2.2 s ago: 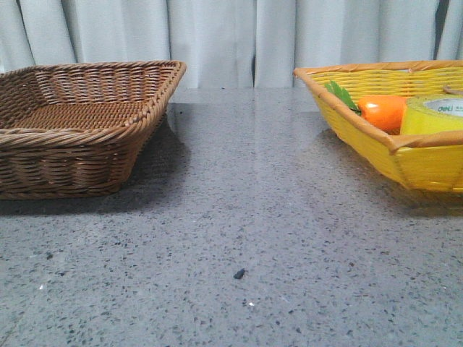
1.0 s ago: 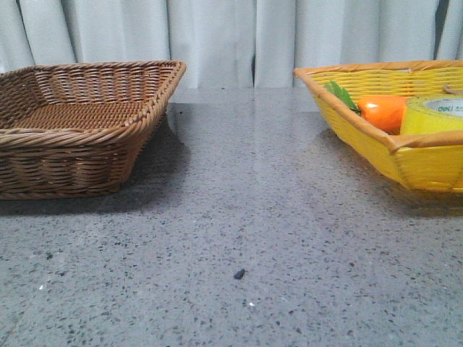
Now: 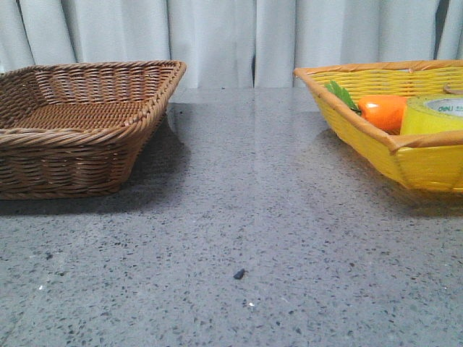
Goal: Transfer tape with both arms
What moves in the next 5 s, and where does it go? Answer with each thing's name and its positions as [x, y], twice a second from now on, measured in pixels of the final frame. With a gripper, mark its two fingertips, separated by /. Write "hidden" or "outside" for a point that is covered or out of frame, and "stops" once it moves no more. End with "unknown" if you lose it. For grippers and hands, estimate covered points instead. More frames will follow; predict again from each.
yellow tape roll: [459, 132] [459, 132] [459, 132] [459, 132] [459, 132] [459, 132] [460, 133] [408, 123] [319, 105] [261, 116] [247, 171]
robot's right gripper: outside outside outside outside outside [419, 140]/[447, 139] [418, 168]/[439, 166] [420, 139]/[432, 138] [298, 46]/[309, 46] [224, 158]/[236, 154] [214, 167]/[234, 162]

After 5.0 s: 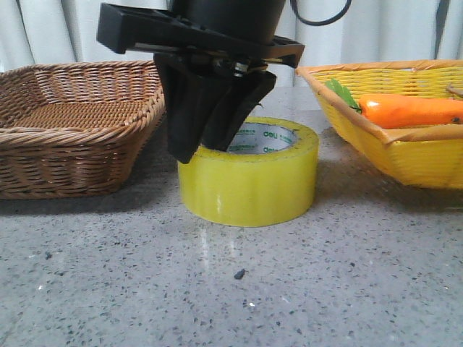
yellow tape roll: [247, 171] [247, 171] [245, 171] [241, 170] [236, 169] [237, 148] [189, 72] [86, 46] [58, 118] [64, 127] [64, 127]
robot's left gripper: outside outside outside [253, 84]/[300, 93] [270, 181]/[312, 206] [287, 196]/[304, 206] [284, 87]/[299, 92] [114, 68]/[126, 71] [115, 125]/[130, 128] [99, 71]/[127, 75] outside
robot's right gripper: [214, 167]/[234, 162] [263, 42]/[265, 42] outside outside stops

